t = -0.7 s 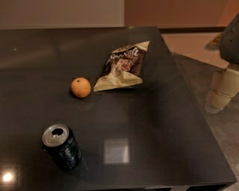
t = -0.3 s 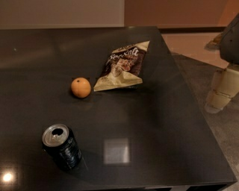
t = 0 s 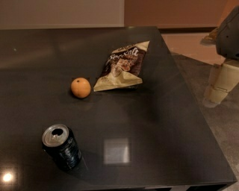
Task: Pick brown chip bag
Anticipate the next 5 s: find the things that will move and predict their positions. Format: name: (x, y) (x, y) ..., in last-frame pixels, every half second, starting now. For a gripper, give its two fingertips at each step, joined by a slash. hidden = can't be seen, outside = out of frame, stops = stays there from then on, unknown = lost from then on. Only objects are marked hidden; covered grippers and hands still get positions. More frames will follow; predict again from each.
robot gripper: (202, 42)/(208, 106) (187, 37)/(198, 96) (170, 34)/(186, 88) (152, 32)/(173, 81) (136, 34)/(161, 78) (124, 40)/(151, 78) (117, 44)/(146, 78) (112, 48)/(143, 78) (107, 52)/(140, 77) (109, 57)/(135, 77) (112, 59)/(129, 73)

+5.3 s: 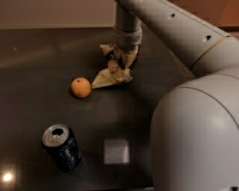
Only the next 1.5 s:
brown chip bag: (119, 63) (124, 60) (128, 54) (126, 42)
robot gripper: (119, 61)/(126, 68) (127, 57)/(131, 63) (131, 50)/(136, 56) (130, 37)/(136, 43)

